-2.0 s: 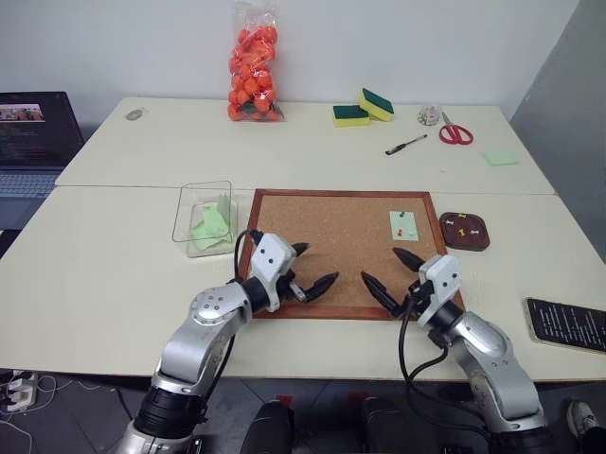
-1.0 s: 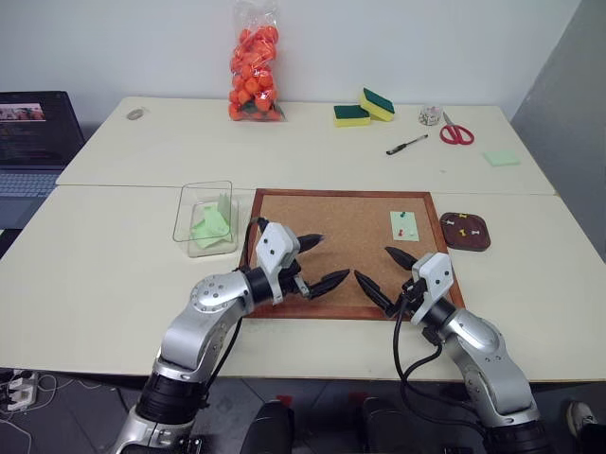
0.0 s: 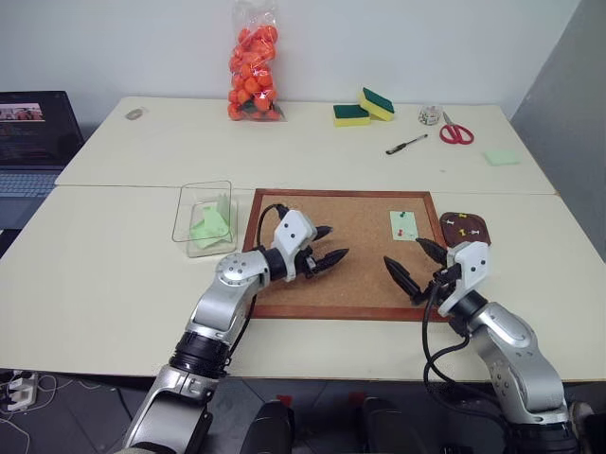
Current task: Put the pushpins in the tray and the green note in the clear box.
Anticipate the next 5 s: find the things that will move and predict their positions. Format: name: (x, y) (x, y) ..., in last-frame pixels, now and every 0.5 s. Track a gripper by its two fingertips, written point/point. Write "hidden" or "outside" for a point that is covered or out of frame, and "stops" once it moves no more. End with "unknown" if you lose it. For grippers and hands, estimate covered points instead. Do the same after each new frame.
left gripper: (333, 229)/(349, 249) (339, 244)/(342, 247) (337, 252)/(340, 254) (337, 252)/(339, 254) (337, 253)/(340, 256) (337, 254)/(340, 257) (337, 255)/(340, 258) (337, 258)/(340, 261) stops
right gripper: (383, 256)/(416, 238) (394, 231)/(427, 216) (395, 213)/(427, 203) (396, 214)/(422, 207) (398, 213)/(408, 210) (399, 213)/(405, 211) (400, 207)/(403, 205) (428, 200)/(432, 197) (452, 218)/(459, 213) (429, 227)/(448, 219) (406, 236)/(437, 225)

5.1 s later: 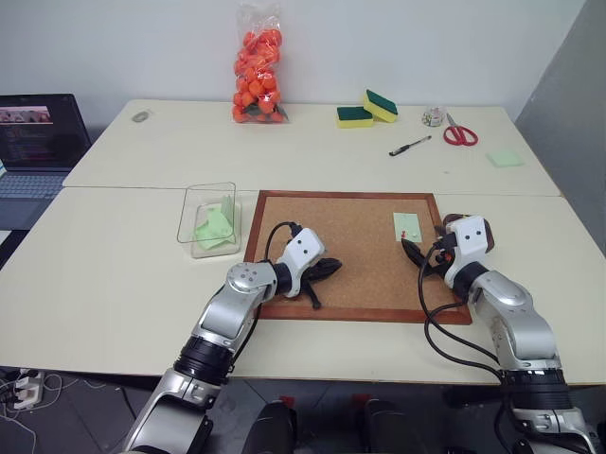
white pushpin: (414, 234) (414, 234) (414, 234) (414, 234) hidden hidden (460, 237) hidden hidden hidden (464, 242)
right gripper: (401, 238)/(435, 226) (404, 234)/(429, 225) (407, 233)/(420, 227) (411, 228)/(415, 225) (423, 210)/(427, 208) (435, 215)/(439, 212) (451, 227)/(456, 224) (413, 229)/(437, 219) (392, 233)/(418, 225) (394, 232)/(410, 227) (398, 230)/(401, 228)

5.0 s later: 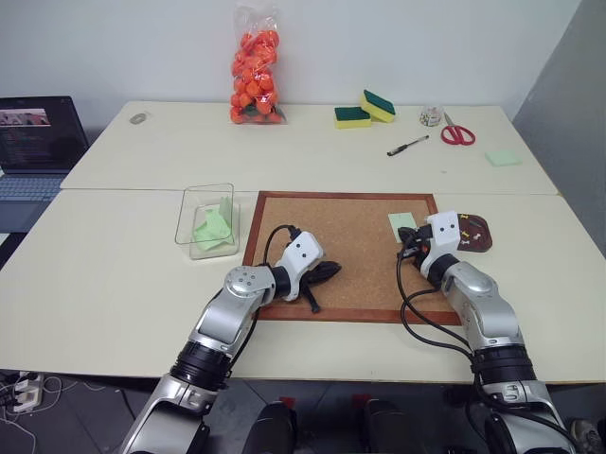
green sticky note: (404, 228) (410, 219) (402, 222) (393, 223) (386, 228) (384, 229) (384, 227) (383, 224) (383, 222) (381, 222) (377, 222)
left gripper: (339, 264)/(342, 267) (340, 265)/(343, 268) (336, 244)/(344, 251) (361, 210)/(363, 213) (368, 201)/(352, 220) (365, 199)/(347, 224) (360, 201)/(343, 229) (366, 204)/(348, 232) (356, 196)/(341, 211) (345, 198)/(346, 220) (347, 206)/(362, 249)
right gripper: (398, 230)/(401, 228) (401, 210)/(405, 208) (396, 214)/(400, 211) (384, 215)/(388, 212) (376, 221)/(379, 217) (374, 222)/(377, 219) (374, 220)/(376, 217) (373, 217)/(376, 213) (372, 216)/(376, 212) (370, 215)/(373, 211) (367, 215)/(370, 211)

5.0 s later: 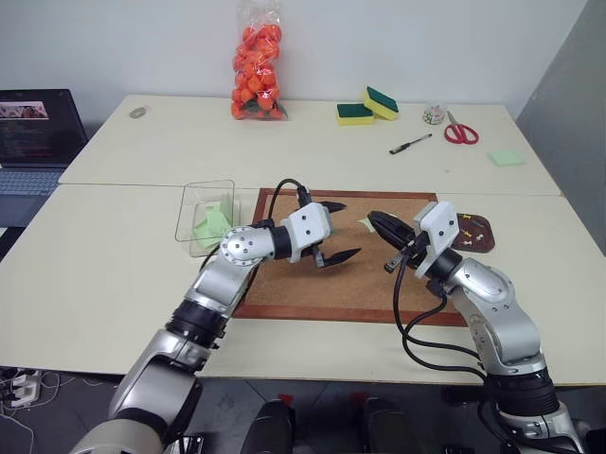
green sticky note: (377, 222) (376, 221) (375, 221) (373, 219) (373, 217) (351, 224) (330, 233) stops
left gripper: (347, 206)/(362, 249) (366, 204)/(377, 238) (369, 215)/(372, 228) (368, 220)/(369, 222) (370, 222)/(370, 225) (353, 208)/(358, 216) (339, 198)/(353, 221) (329, 201)/(345, 235) (314, 207)/(330, 244) (313, 214)/(325, 253) (318, 217)/(329, 256)
right gripper: (367, 215)/(370, 211) (365, 213)/(369, 210) (367, 213)/(371, 210) (372, 208)/(376, 205) (380, 198)/(383, 195) (382, 195)/(385, 192) (388, 193)/(392, 190) (423, 203)/(427, 200) (461, 219)/(468, 216) (441, 215)/(470, 209) (404, 232)/(437, 217)

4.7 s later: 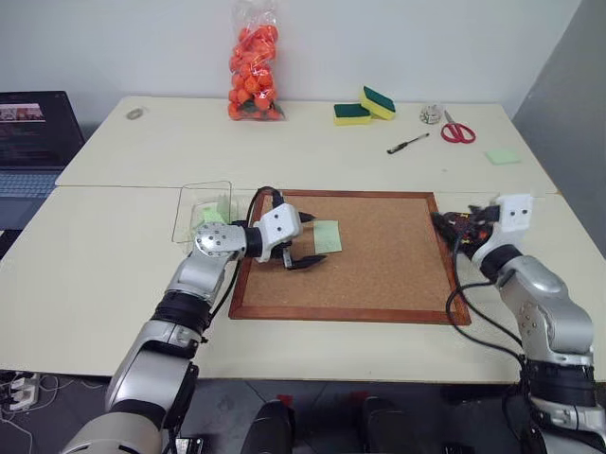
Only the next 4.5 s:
green sticky note: (327, 236) (329, 236) (329, 236) (327, 236) (319, 229) (304, 210) (253, 196) (209, 200) (211, 215) (213, 221)
left gripper: (316, 218)/(328, 256) (319, 216)/(330, 255) (329, 221)/(337, 259) (336, 232)/(341, 255) (331, 235)/(334, 242) (317, 210)/(319, 213) (266, 184)/(268, 186) (216, 179)/(221, 181) (206, 185)/(226, 191) (243, 180)/(269, 201)
right gripper: (432, 213)/(470, 206) (385, 245)/(416, 224) (368, 264)/(396, 238) (367, 269)/(395, 243) (365, 268)/(393, 242) (363, 267)/(391, 240) (347, 254)/(372, 223) (324, 239)/(346, 203) (317, 234)/(338, 197) (339, 235)/(364, 200)

